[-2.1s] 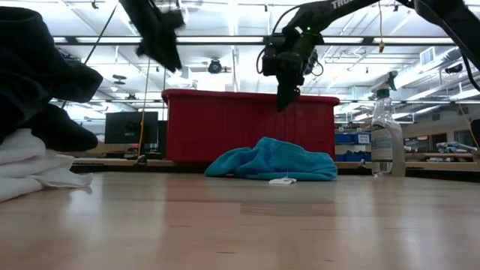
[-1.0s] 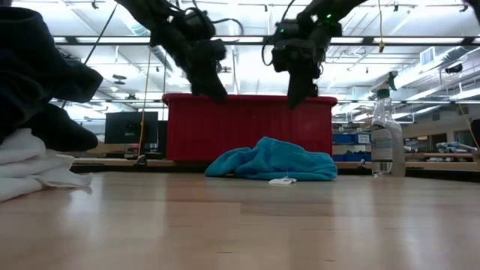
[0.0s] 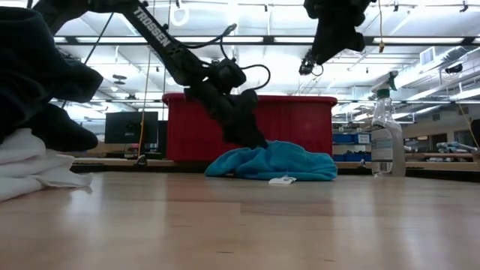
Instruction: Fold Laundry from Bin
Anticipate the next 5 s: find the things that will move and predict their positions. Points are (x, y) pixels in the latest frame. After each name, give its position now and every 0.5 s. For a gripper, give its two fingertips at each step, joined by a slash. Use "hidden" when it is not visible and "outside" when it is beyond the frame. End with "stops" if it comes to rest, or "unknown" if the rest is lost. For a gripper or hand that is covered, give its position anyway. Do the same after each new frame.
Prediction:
teal towel with white tag: (272, 163) (249, 149) (225, 135) (221, 131) (216, 140) (213, 146) (213, 147) (214, 148) (215, 150) (215, 151) (232, 129)
robot's left gripper: (262, 150)/(267, 146) (260, 107)/(261, 106) (231, 67)/(231, 67) (230, 60)/(230, 60) (209, 74)/(209, 73) (201, 95)/(200, 95) (204, 92)/(204, 92) (204, 92)/(203, 92) (203, 99)/(203, 100) (200, 99)/(199, 99) (201, 82)/(200, 82)
robot's right gripper: (313, 57)/(319, 65) (309, 59)/(312, 66) (285, 50)/(287, 60) (289, 99)/(290, 114) (284, 92)/(279, 105) (258, 123)/(253, 133) (232, 145)/(231, 154) (246, 143)/(242, 161) (257, 167)/(249, 177) (256, 171)/(255, 175) (262, 98)/(261, 100)

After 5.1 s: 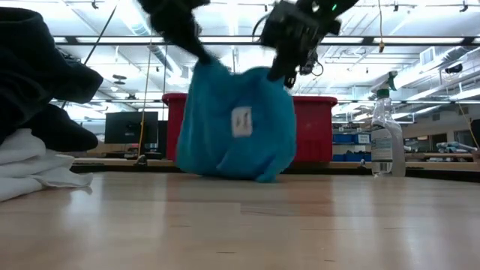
teal towel with white tag: (236, 124) (252, 121) (263, 131) (253, 156) (230, 171) (215, 175) (204, 178) (204, 178) (211, 178) (246, 175) (253, 174)
robot's left gripper: (208, 68)/(208, 68) (230, 62)/(230, 63) (222, 111)/(221, 111) (214, 114)/(213, 114) (162, 131)/(161, 131) (155, 128)/(150, 123) (158, 125)/(147, 121) (187, 148)/(180, 150) (179, 171)/(172, 172) (191, 165)/(184, 164) (196, 148)/(189, 149)
robot's right gripper: (267, 82)/(267, 84) (282, 76)/(282, 76) (310, 121)/(310, 121) (311, 112)/(308, 116) (306, 87)/(301, 98) (273, 100)/(272, 108) (273, 93)/(271, 103) (280, 93)/(278, 105) (291, 170)/(289, 173) (298, 169)/(300, 166) (285, 114)/(287, 118)

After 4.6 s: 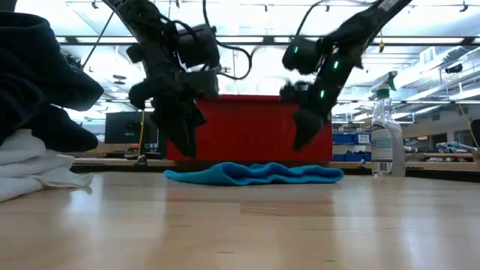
teal towel with white tag: (253, 174) (253, 174) (246, 174) (239, 174) (235, 174) (237, 175) (242, 175) (244, 175) stops
robot's left gripper: (193, 159)/(187, 157) (197, 150)/(190, 152) (173, 175)/(166, 176) (165, 152)/(151, 142) (189, 159)/(182, 157) (208, 132)/(206, 129) (188, 138)/(178, 135) (157, 178)/(141, 181) (175, 164)/(161, 166) (166, 184)/(152, 187) (163, 180)/(163, 180)
robot's right gripper: (295, 154)/(298, 151) (278, 105)/(280, 110) (274, 112)/(279, 119) (293, 124)/(296, 130) (325, 169)/(327, 171) (327, 158)/(330, 154) (308, 121)/(309, 124) (298, 111)/(300, 115) (297, 110)/(299, 114) (293, 103)/(295, 108) (318, 137)/(310, 144)

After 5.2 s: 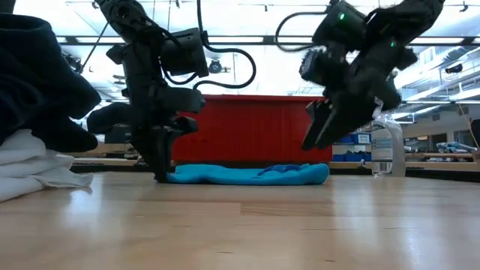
teal towel with white tag: (247, 175) (244, 175) (271, 133) (286, 113) (280, 128) (280, 136) (302, 121) (304, 137) (309, 152) (308, 158) (308, 161)
robot's left gripper: (163, 179)/(163, 179) (160, 179)/(160, 179) (171, 125)/(170, 125) (202, 83)/(202, 83) (229, 58)/(229, 58) (209, 100)/(209, 100) (220, 36)/(219, 35) (235, 73)/(234, 72) (238, 110)/(238, 110) (229, 132)/(229, 132) (231, 147)/(230, 147)
robot's right gripper: (317, 146)/(305, 149) (317, 183)/(308, 180) (312, 101)/(311, 103) (333, 78)/(333, 79) (309, 63)/(309, 63) (341, 119)/(340, 121) (390, 75)/(388, 79) (390, 114)/(389, 116) (378, 125)/(378, 128) (370, 126)/(371, 128) (362, 126)/(363, 128)

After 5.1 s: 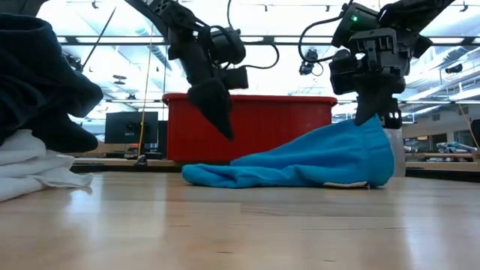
teal towel with white tag: (307, 161) (305, 161) (298, 162) (282, 165) (263, 170) (261, 170) (264, 170) (263, 170) (262, 170) (263, 170) (267, 170)
robot's left gripper: (232, 141)/(231, 141) (237, 134)/(231, 129) (222, 176)/(218, 174) (221, 178)/(214, 177) (215, 181)/(209, 179) (212, 182)/(205, 181) (211, 182)/(205, 181) (222, 144)/(218, 138) (245, 135)/(245, 128) (240, 131)/(244, 121) (236, 102)/(239, 92)
robot's right gripper: (360, 125)/(361, 127) (350, 125)/(351, 127) (343, 126)/(344, 128) (334, 139)/(336, 140) (315, 160)/(317, 162) (316, 159)/(319, 160) (309, 150)/(324, 162) (319, 125)/(332, 139) (303, 149)/(315, 157) (322, 173)/(333, 180) (336, 142)/(350, 155)

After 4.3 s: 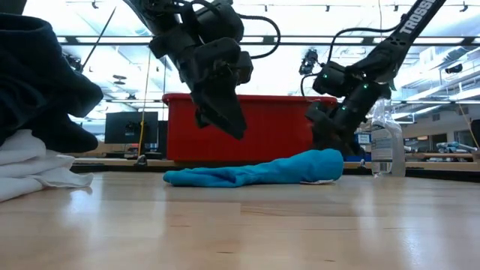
teal towel with white tag: (262, 170) (265, 170) (269, 170) (270, 170) (260, 170) (260, 170) (260, 170) (260, 170) (261, 171) (247, 159) (207, 158)
robot's left gripper: (242, 137)/(245, 129) (234, 118)/(238, 108) (255, 85)/(255, 72) (255, 80)/(252, 63) (253, 79)/(249, 64) (257, 74)/(242, 58) (272, 88)/(239, 102) (274, 138)/(242, 165) (278, 159)/(243, 188) (254, 163)/(252, 164) (196, 154)/(194, 154)
robot's right gripper: (307, 163)/(318, 170) (336, 166)/(351, 178) (329, 125)/(340, 137) (323, 168)/(339, 178) (316, 136)/(338, 159) (341, 105)/(356, 127) (341, 105)/(357, 126) (343, 100)/(361, 123) (337, 96)/(354, 119) (331, 86)/(344, 109) (272, 123)/(274, 139)

